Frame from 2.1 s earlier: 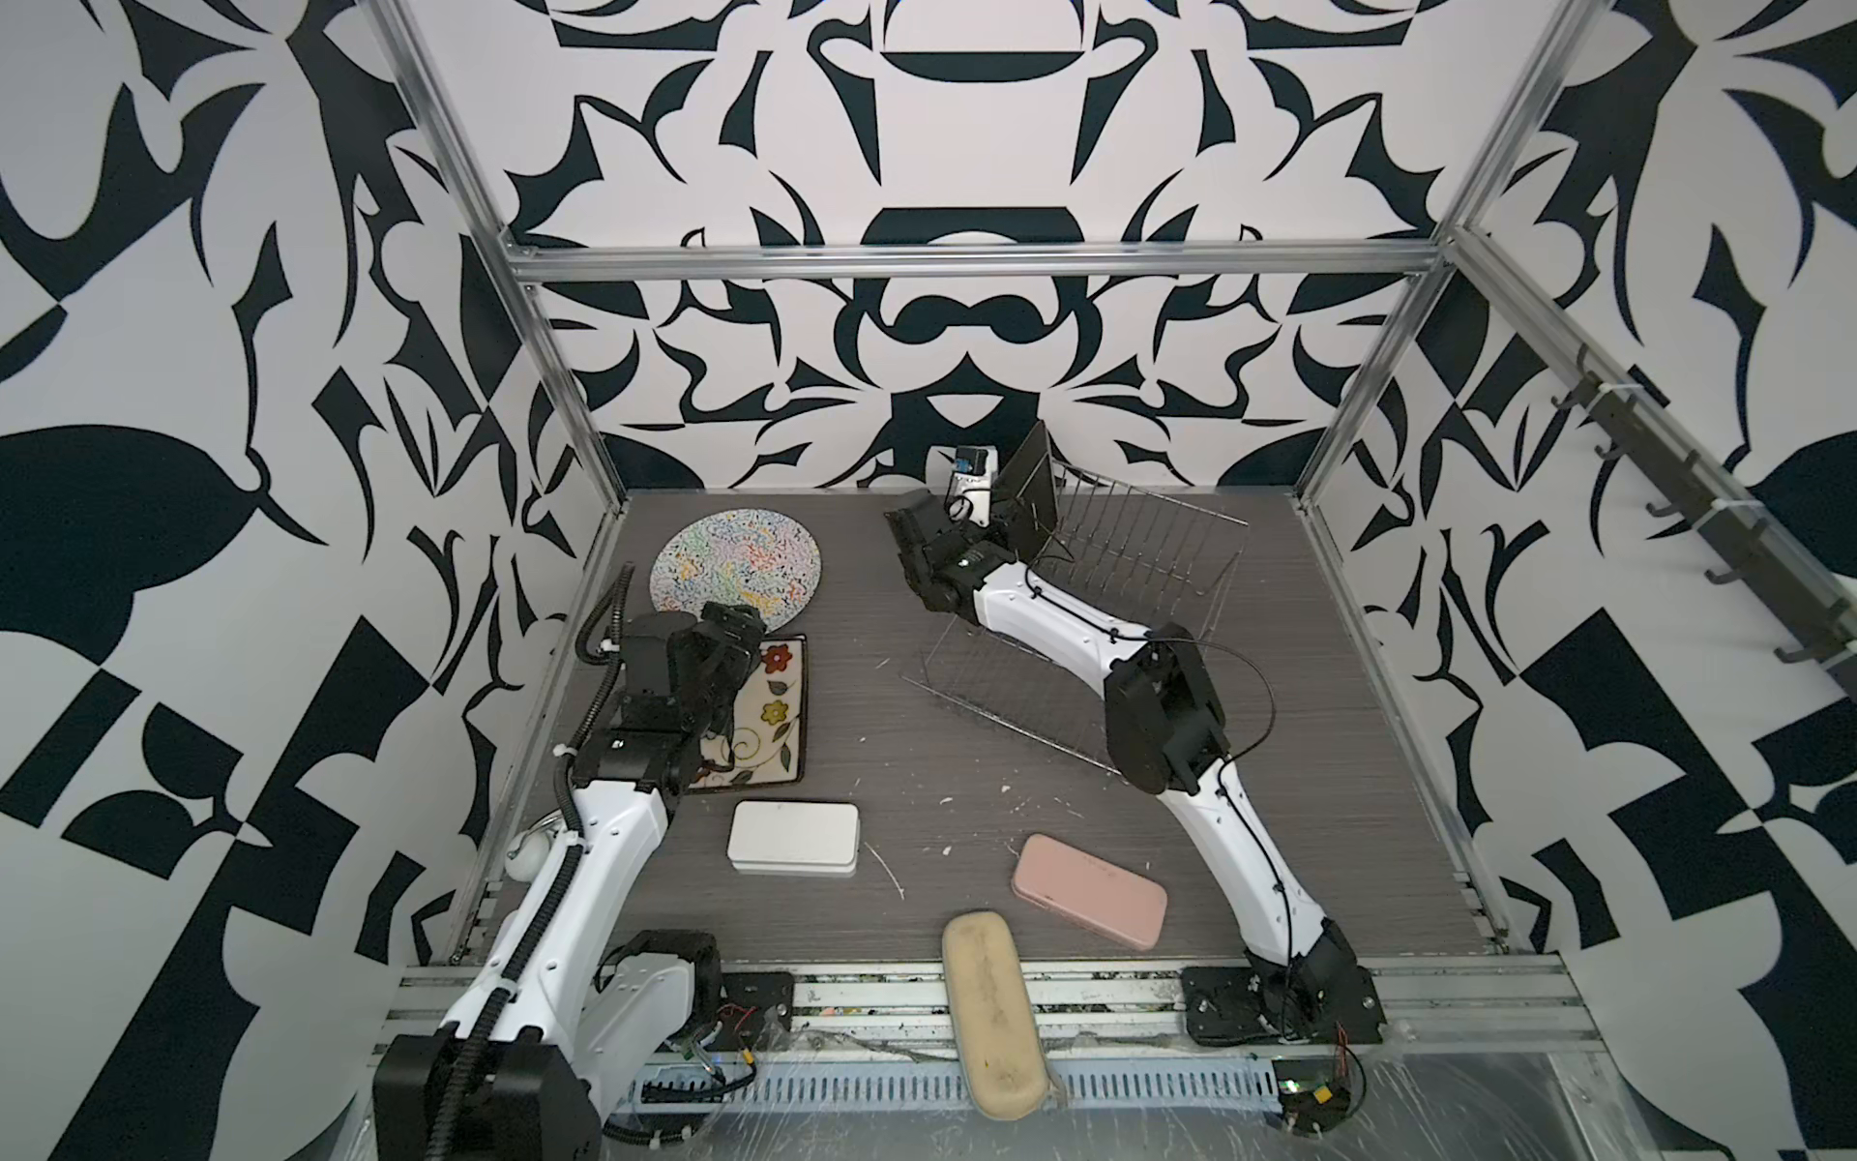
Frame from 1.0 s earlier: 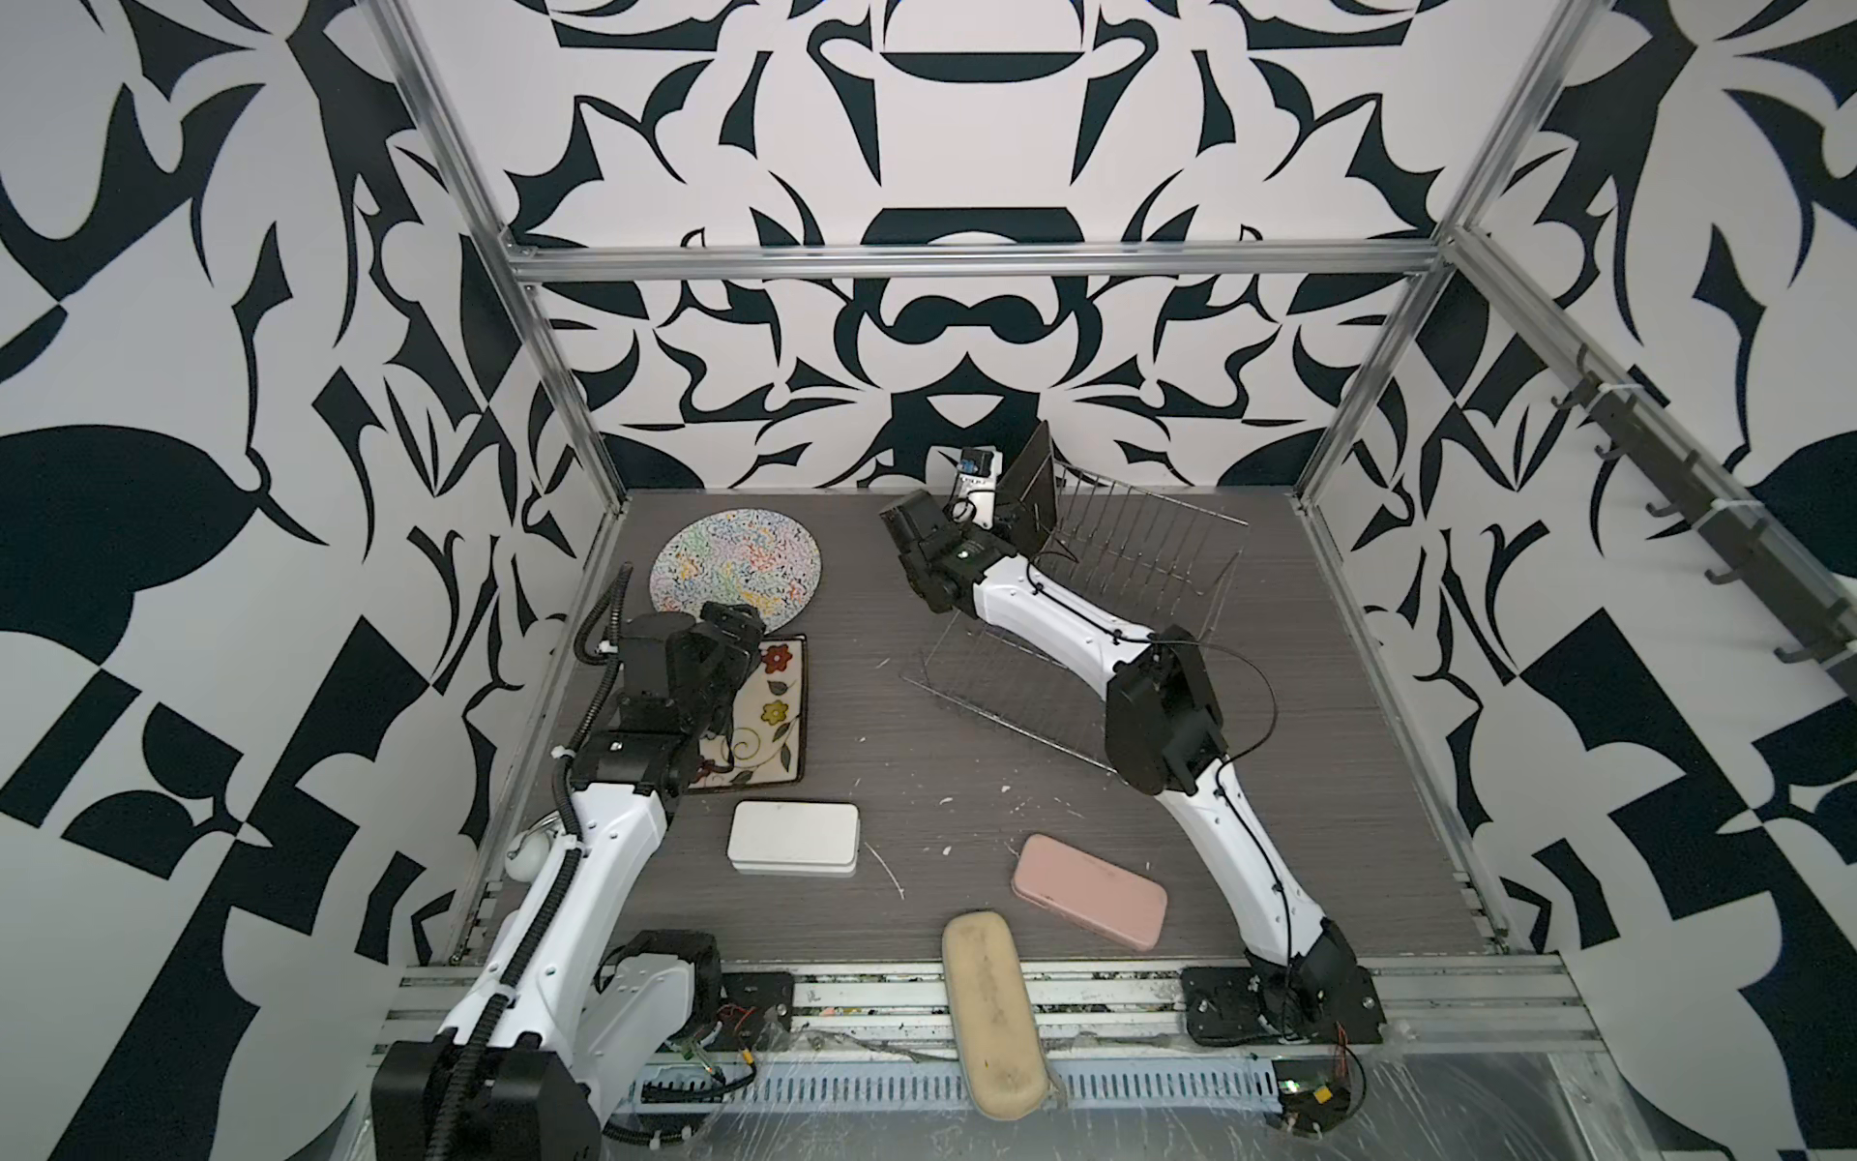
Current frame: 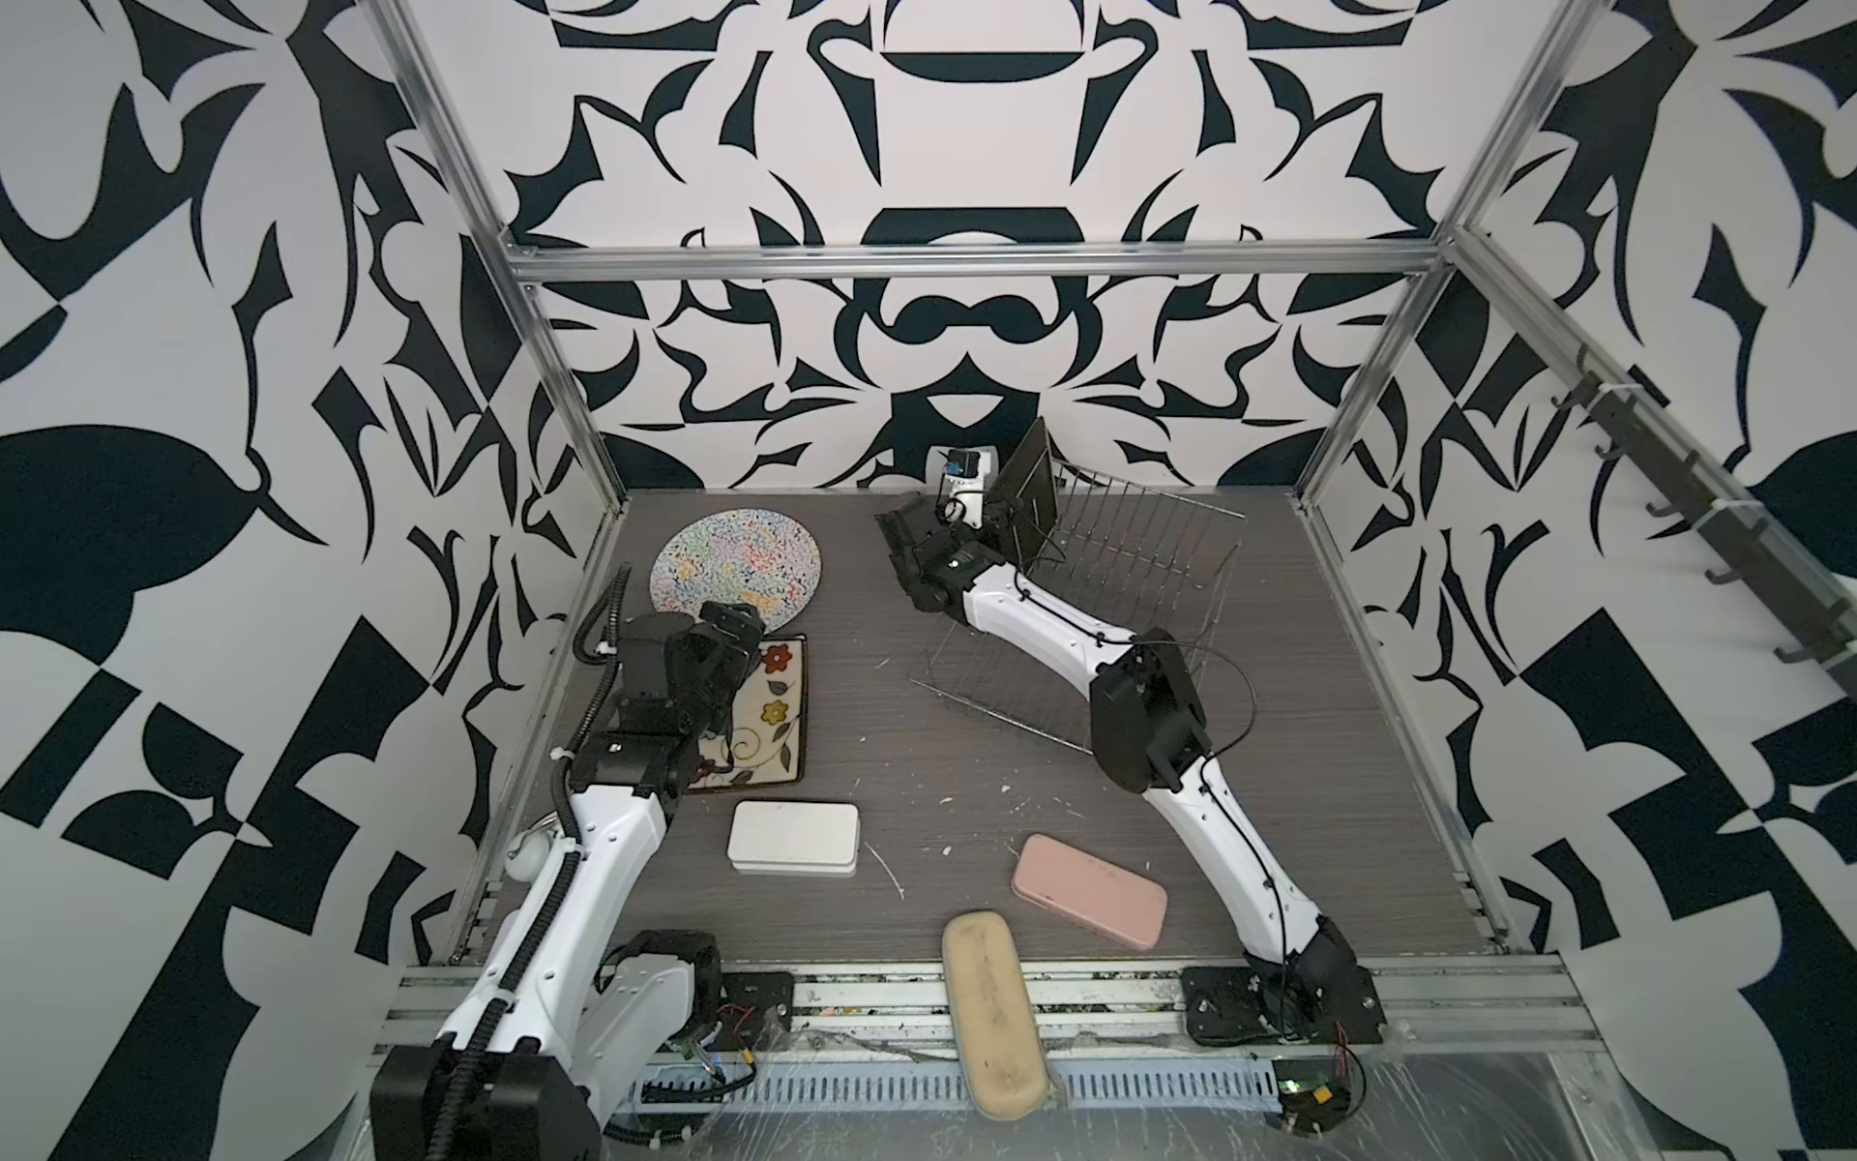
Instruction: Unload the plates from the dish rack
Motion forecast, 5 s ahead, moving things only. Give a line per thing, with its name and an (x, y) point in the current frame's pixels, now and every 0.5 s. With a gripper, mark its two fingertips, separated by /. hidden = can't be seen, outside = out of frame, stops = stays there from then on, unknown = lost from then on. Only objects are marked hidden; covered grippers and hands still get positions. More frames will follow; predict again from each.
dark square plate: (1018, 499) (1012, 506) (1009, 508) (1007, 508) (1011, 495) (1017, 474) (1027, 445) (1047, 459) (1035, 515) (970, 529) (935, 542)
robot's left gripper: (727, 676)/(752, 608) (726, 675)/(750, 607) (726, 677)/(751, 609) (724, 676)/(749, 608) (723, 675)/(747, 607) (723, 676)/(747, 608) (724, 675)/(749, 607) (742, 651)/(765, 588) (765, 643)/(786, 582) (772, 627)/(790, 566) (810, 607)/(830, 550)
robot's right gripper: (1007, 499)/(1016, 501) (998, 492)/(1005, 493) (999, 493)/(1006, 495) (1000, 486)/(1008, 488) (999, 480)/(1007, 482) (1020, 436)/(1028, 439) (1016, 431)/(1027, 433) (1083, 436)/(1094, 439) (1085, 517)/(1092, 523) (1035, 502)/(1038, 508) (994, 529)/(996, 535)

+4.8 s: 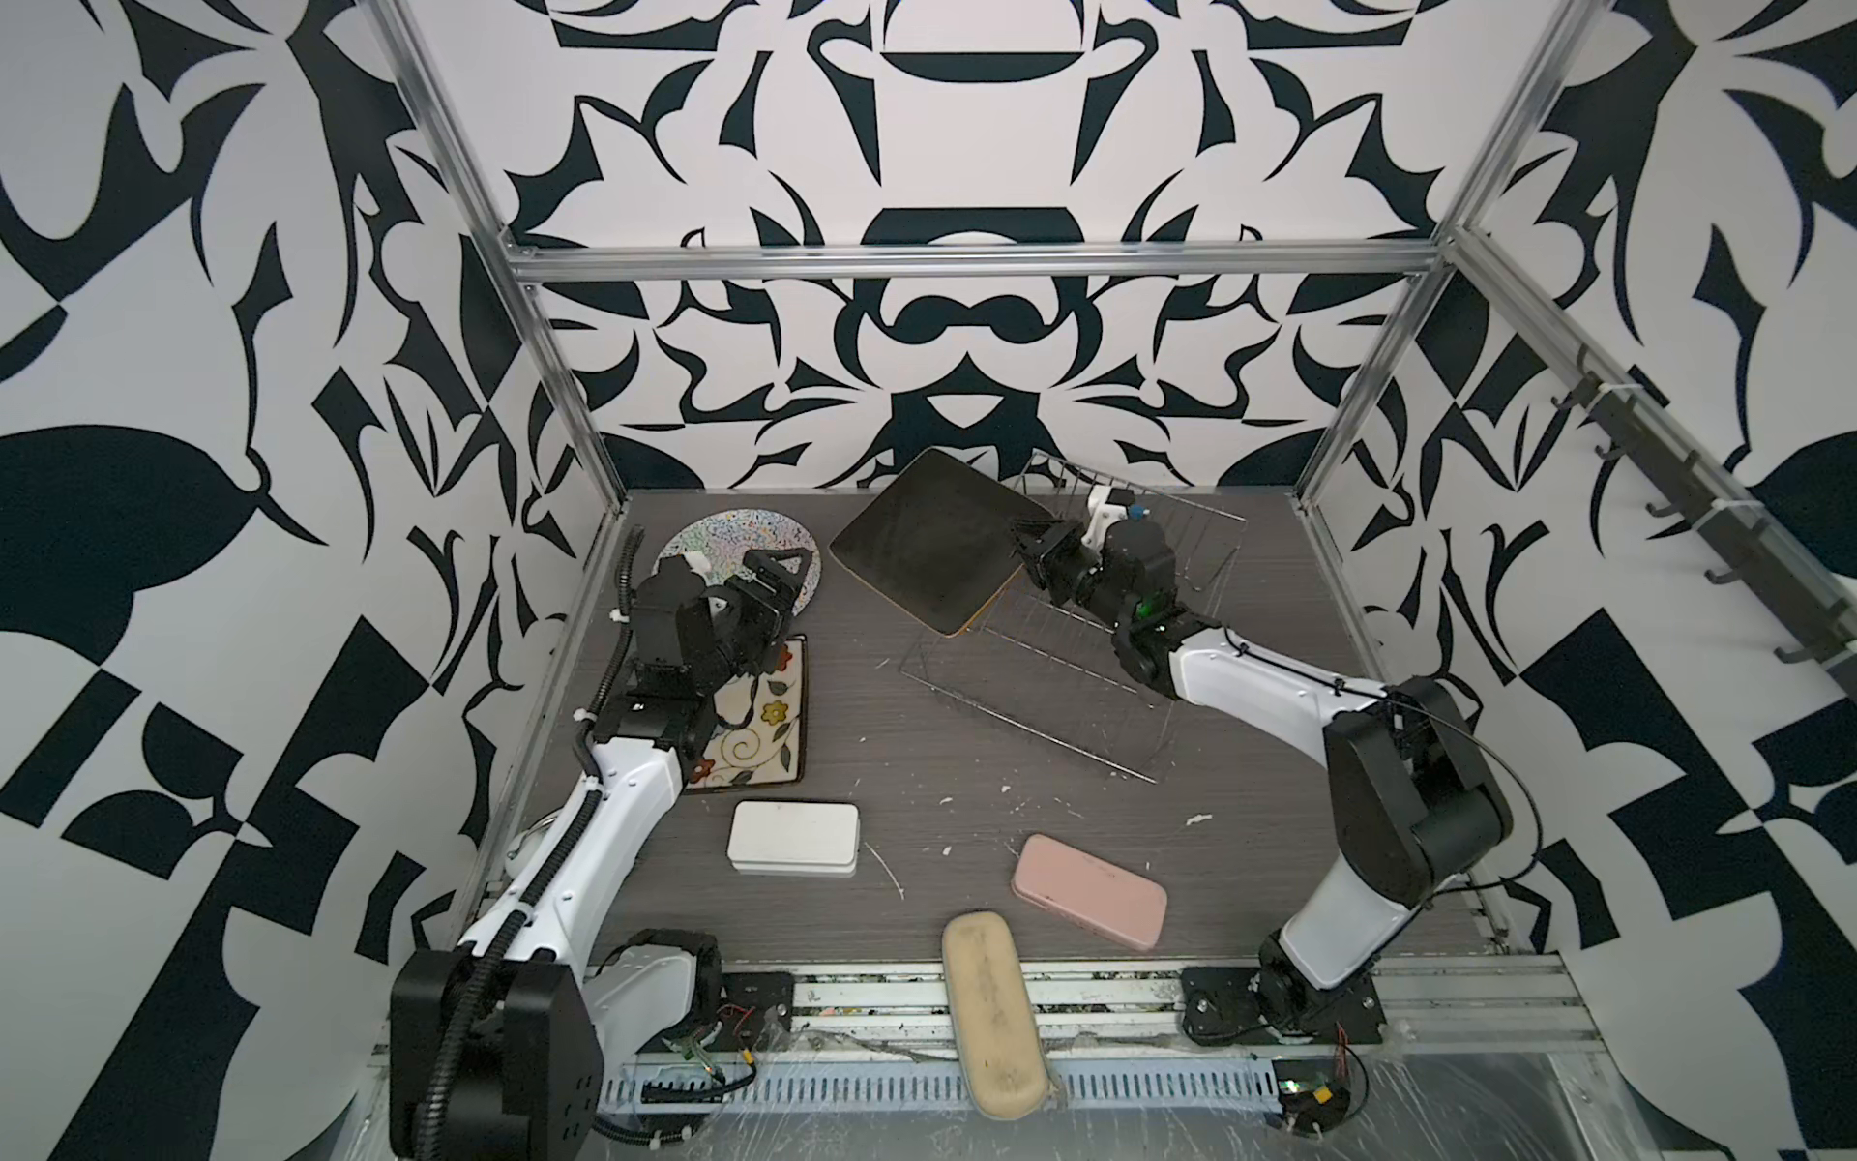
dark square plate: (940, 540) (928, 546) (927, 544) (926, 542) (926, 541) (916, 543) (874, 561) (810, 588) (758, 611) (727, 647) (720, 672)
robot's left gripper: (791, 612)/(811, 553) (837, 605)/(858, 553) (865, 592)/(877, 561) (879, 578)/(884, 563) (881, 568)/(882, 561) (872, 571)/(873, 565) (832, 576)/(833, 569) (777, 625)/(779, 618) (728, 656)/(729, 649) (702, 693)/(702, 685) (693, 715)/(693, 707)
robot's right gripper: (1007, 521)/(1010, 528) (996, 530)/(998, 537) (995, 528)/(996, 535) (995, 531)/(997, 538) (996, 531)/(997, 538) (994, 517)/(995, 545) (1012, 494)/(1010, 533) stops

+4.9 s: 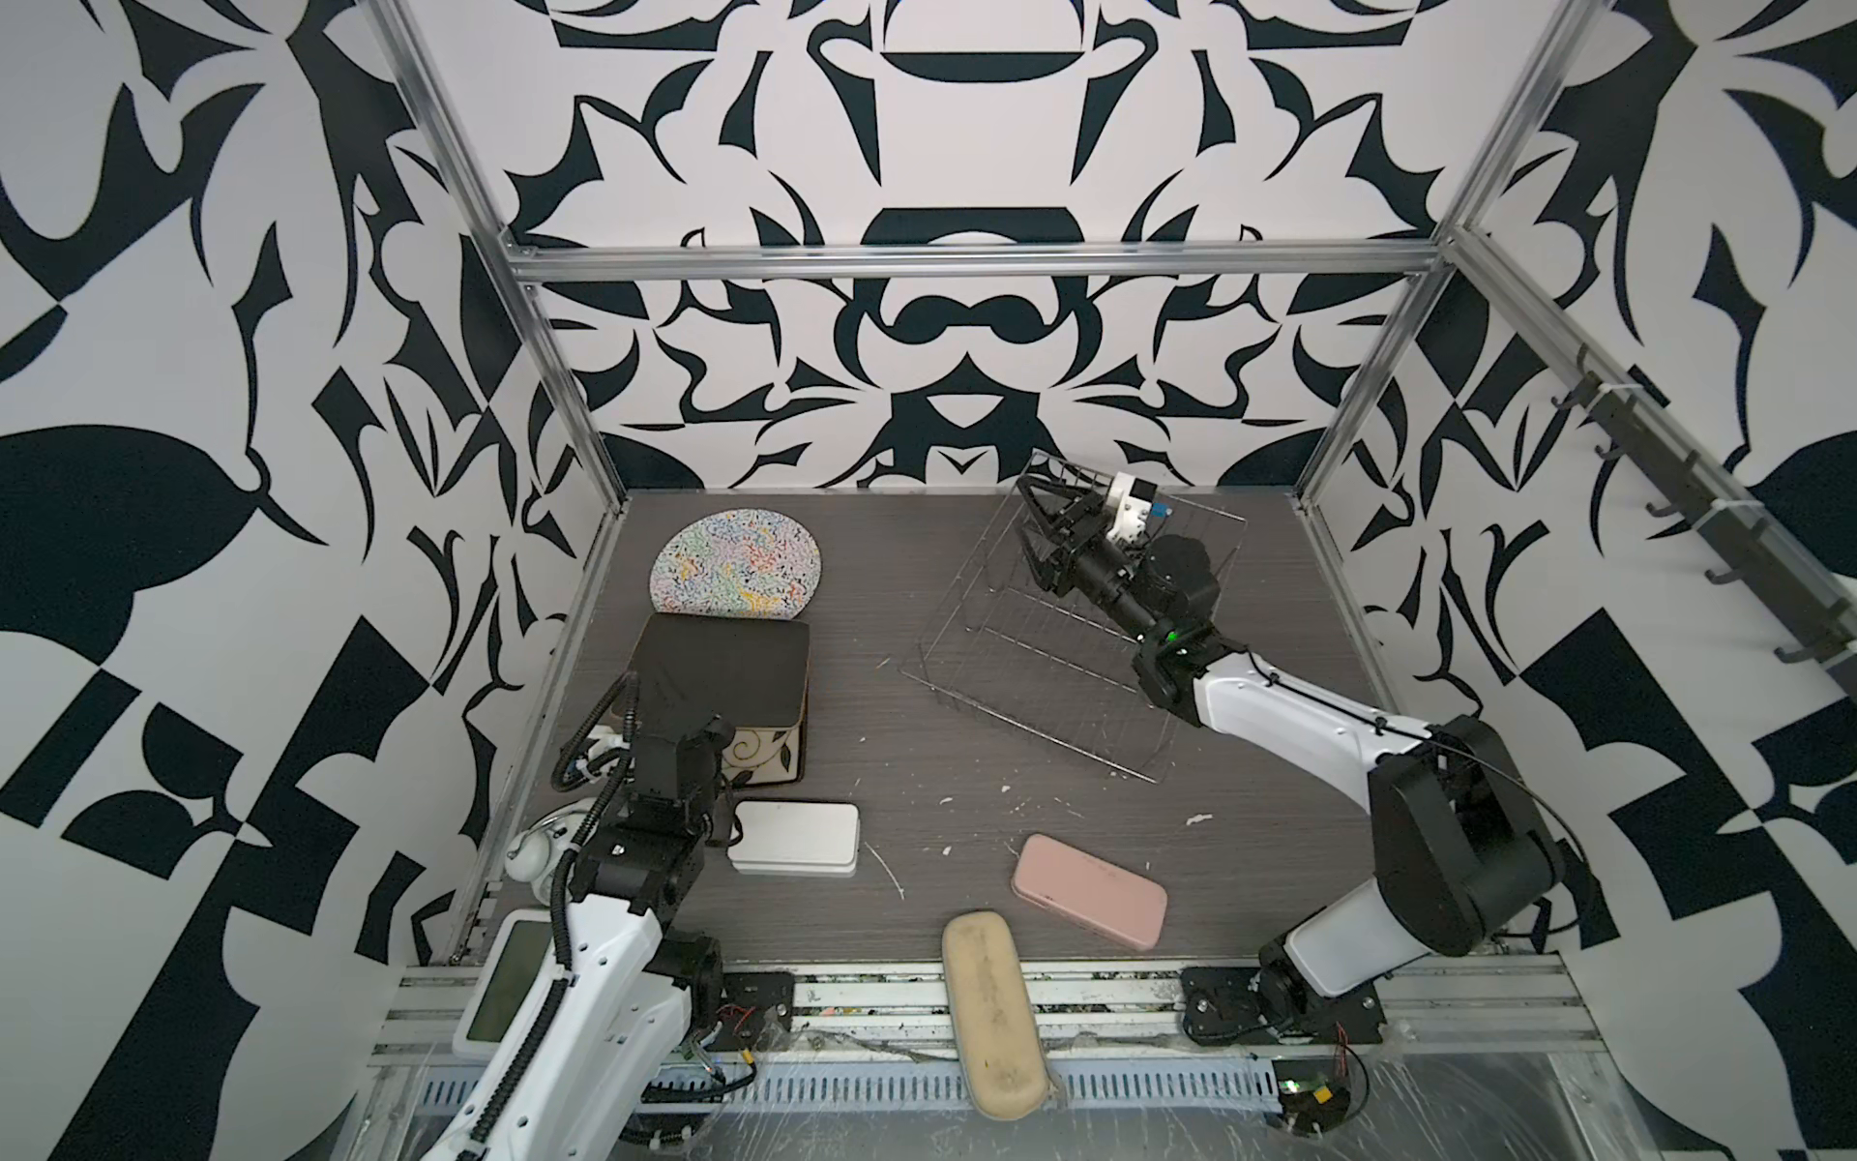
dark square plate: (720, 670) (720, 679) (720, 684) (720, 687) (720, 689) (720, 691) (720, 693) (720, 701) stops
robot's left gripper: (693, 711)/(694, 703) (690, 721)/(691, 713) (691, 724)/(691, 715) (691, 727)/(691, 718) (691, 731)/(692, 723) (691, 734)/(691, 726) (691, 735)/(690, 717) (690, 749)/(687, 713) (693, 767)/(690, 713) (694, 779)/(689, 710) (693, 785)/(690, 706)
robot's right gripper: (1021, 481)/(1017, 520) (1012, 496)/(1013, 535) (983, 519)/(993, 558) (953, 579)/(973, 614) (947, 596)/(968, 629) stops

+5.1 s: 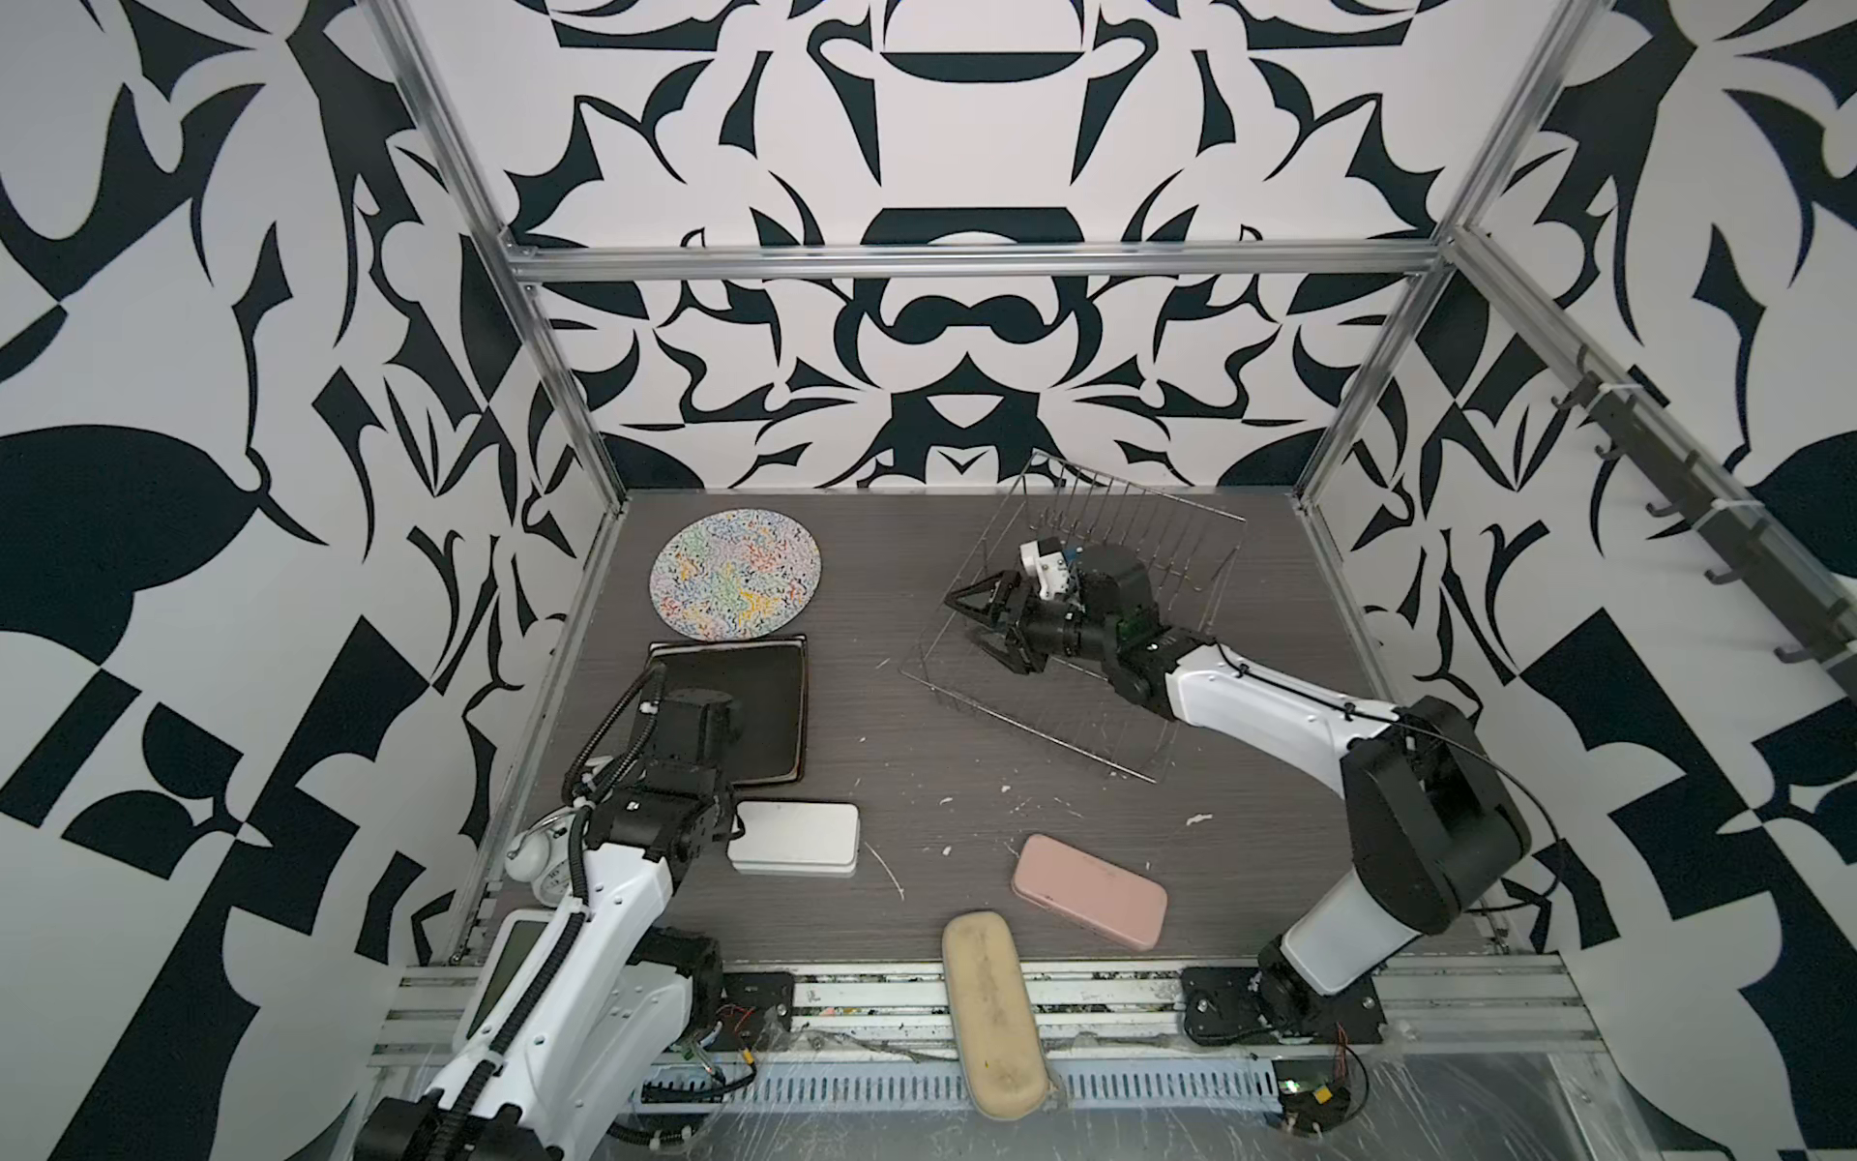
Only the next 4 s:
robot's left gripper: (693, 785)/(689, 707) (691, 789)/(689, 709) (690, 776)/(691, 695) (693, 723)/(727, 651) (711, 635)/(783, 612) (695, 650)/(777, 646) (689, 654)/(772, 654) (688, 667)/(769, 664) (702, 678)/(776, 675)
robot's right gripper: (948, 600)/(967, 633) (948, 601)/(967, 634) (948, 602)/(967, 635) (953, 610)/(984, 652) (1082, 620)/(1125, 648) (1153, 639)/(1227, 639) (1177, 645)/(1255, 645) (1174, 616)/(1251, 619) (1173, 612)/(1251, 615)

